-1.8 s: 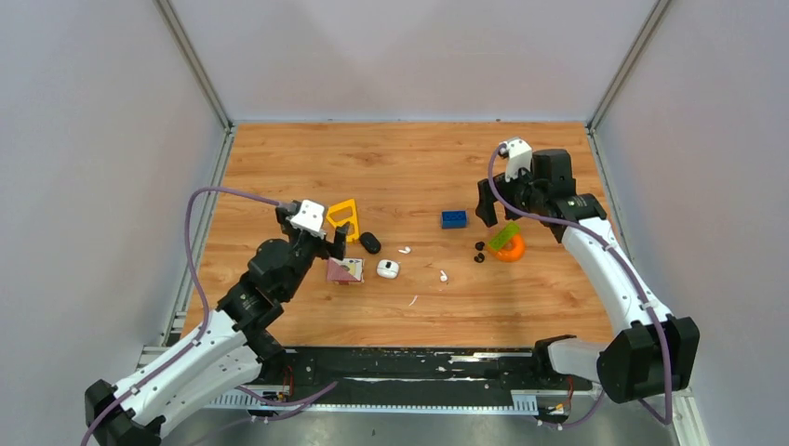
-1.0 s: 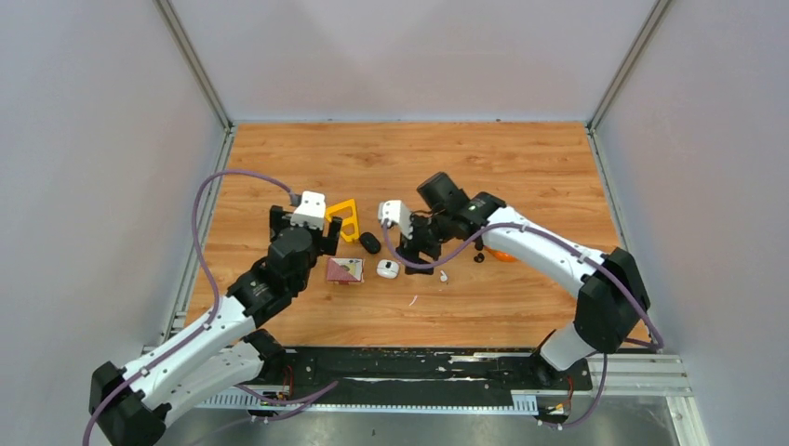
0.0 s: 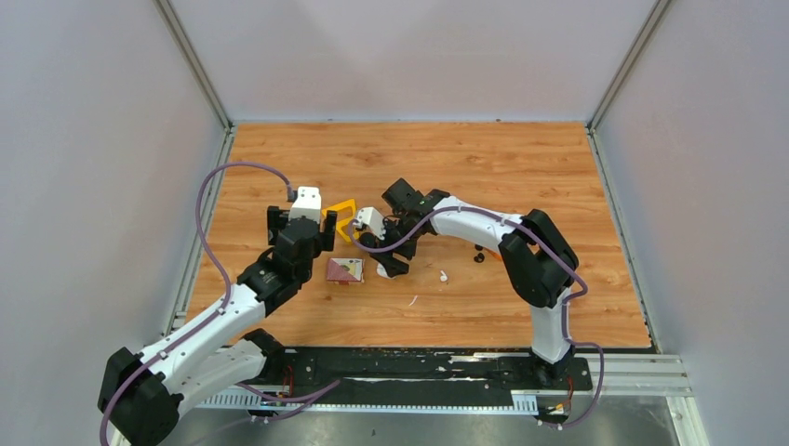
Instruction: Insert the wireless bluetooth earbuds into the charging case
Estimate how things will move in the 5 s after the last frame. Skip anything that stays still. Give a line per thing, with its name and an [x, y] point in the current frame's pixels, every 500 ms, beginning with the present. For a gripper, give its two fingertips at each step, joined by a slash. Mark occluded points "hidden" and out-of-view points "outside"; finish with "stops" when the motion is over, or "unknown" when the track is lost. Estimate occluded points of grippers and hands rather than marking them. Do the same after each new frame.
robot's right gripper: [390, 275]/[394, 253] [394, 269]/[399, 250] [402, 253]/[411, 236] [375, 267]/[394, 251] [377, 262]/[398, 251] [391, 269]/[410, 255] [389, 271]/[402, 254] [396, 276]/[399, 254] [398, 274]/[396, 255] [398, 278]/[395, 257] [392, 272]/[392, 258]

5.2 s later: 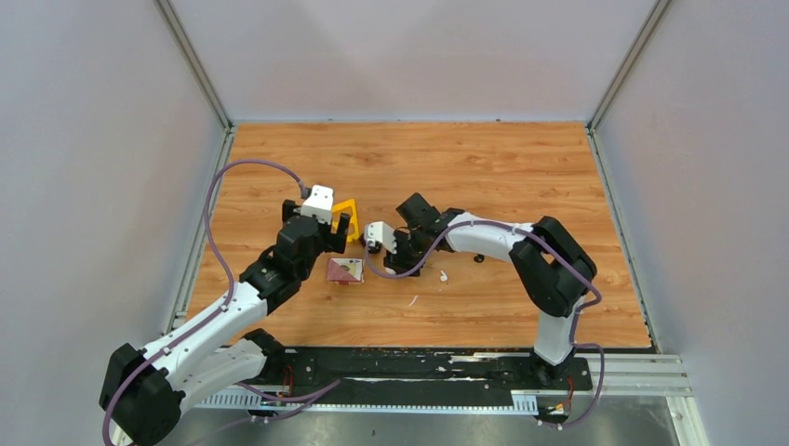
white charging case: [391, 266] hidden hidden hidden hidden hidden hidden [406, 253] [406, 258] stops
robot's left gripper: [306, 216]/[341, 224] [369, 233]/[392, 248] [389, 234]/[404, 238] [405, 239]/[411, 238] [411, 238]/[413, 237] [409, 243]/[412, 242] [409, 246]/[411, 246] [407, 253]/[408, 260] [405, 256]/[407, 264] [407, 260]/[409, 268] [405, 262]/[409, 275]
robot's right gripper: [398, 274]/[398, 259] [403, 249]/[405, 231] [413, 251]/[415, 233] [412, 251]/[414, 232] [409, 249]/[411, 231] [409, 250]/[411, 231] [409, 261]/[410, 235] [419, 250]/[419, 230] [418, 271]/[416, 254] stops

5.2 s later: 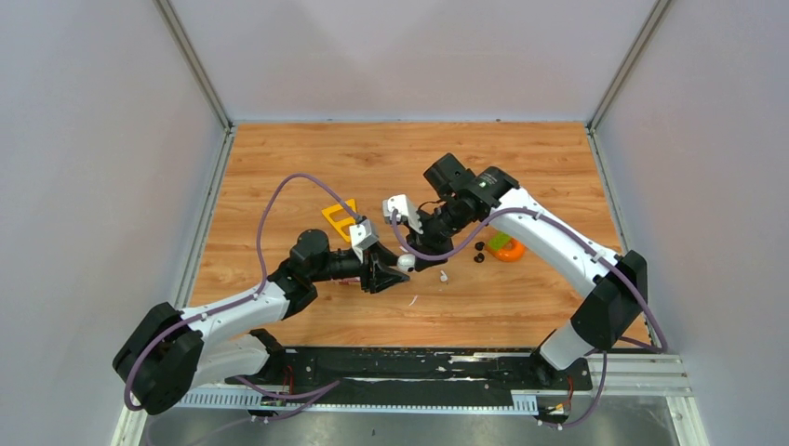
white charging case: [406, 262] [405, 262] [404, 261] [409, 262] [399, 245] [393, 237] [390, 233] stops
robot's left gripper: [405, 263]/[409, 277] [407, 266]/[409, 273] [407, 265]/[408, 273] [408, 272]/[410, 279] [400, 255]/[403, 262] [390, 238]/[393, 245] stops
robot's right gripper: [416, 268]/[415, 260] [415, 270]/[414, 261] [411, 268]/[410, 256] [412, 256]/[411, 245] [458, 250]/[461, 242] [440, 255]/[444, 247] [440, 256]/[450, 244] [436, 278]/[448, 264] [440, 279]/[452, 265] [451, 271]/[463, 258] [460, 266]/[472, 254]

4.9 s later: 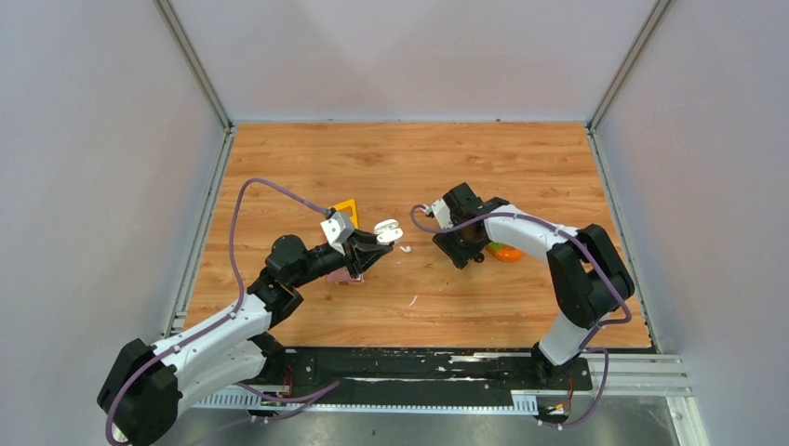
robot's right gripper: [458, 265]/[470, 253] [460, 260]/[468, 254] [454, 266]/[462, 262] [454, 265]/[461, 262] [460, 264]/[467, 260] [462, 263]/[467, 260] [463, 264]/[468, 261] [467, 238]/[471, 234] [437, 206]/[440, 199] [406, 226]/[406, 220] [399, 224]/[399, 217]

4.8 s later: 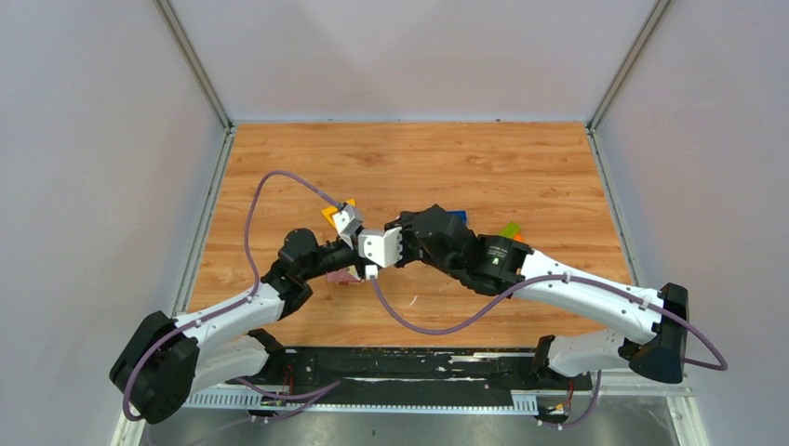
white charging case: hidden hidden hidden [396, 233] [396, 232] [397, 232] [398, 236] hidden [399, 243] [400, 250] hidden
robot's left gripper: [399, 246]/[402, 252] [400, 246]/[403, 252] [400, 246]/[403, 252] [400, 243]/[403, 248] [400, 242]/[403, 248] [400, 242]/[403, 247] [400, 243]/[402, 249] [399, 247]/[402, 252] [399, 248]/[401, 255] [399, 259]/[401, 267] [399, 262]/[401, 270]
robot's right gripper: [401, 221]/[401, 215] [398, 226]/[398, 219] [398, 226]/[397, 220] [397, 227]/[397, 221] [395, 227]/[395, 220] [394, 232]/[394, 226] [394, 237]/[393, 231] [399, 245]/[395, 225] [416, 218]/[418, 195] [423, 258]/[421, 254] [413, 265]/[408, 255]

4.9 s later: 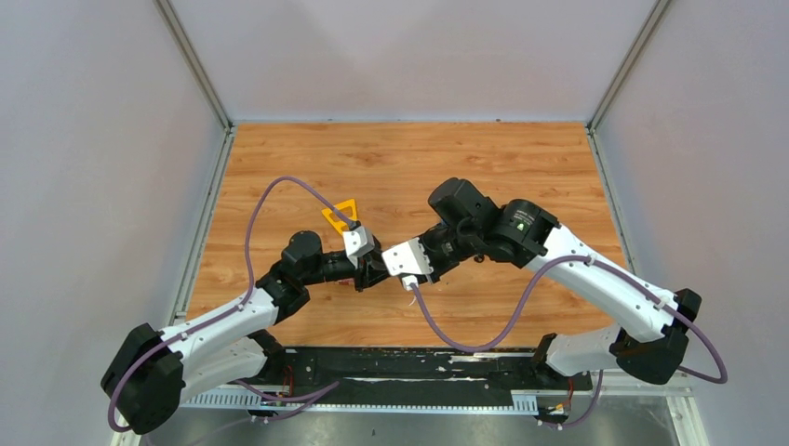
robot's left gripper: [399, 262]/[401, 269] [399, 263]/[401, 270] [399, 263]/[401, 270] [399, 261]/[401, 269] [399, 260]/[401, 267] [391, 246]/[395, 253] [382, 237]/[386, 244] [390, 246]/[393, 252] stops
robot's right gripper: [414, 266]/[410, 256] [406, 265]/[402, 256] [402, 262]/[397, 253] [402, 263]/[397, 253] [405, 249]/[401, 238] [437, 206]/[442, 198] [423, 224]/[428, 217] [406, 229]/[412, 221] [406, 244]/[423, 233] [406, 241]/[420, 237] [408, 244]/[421, 242]

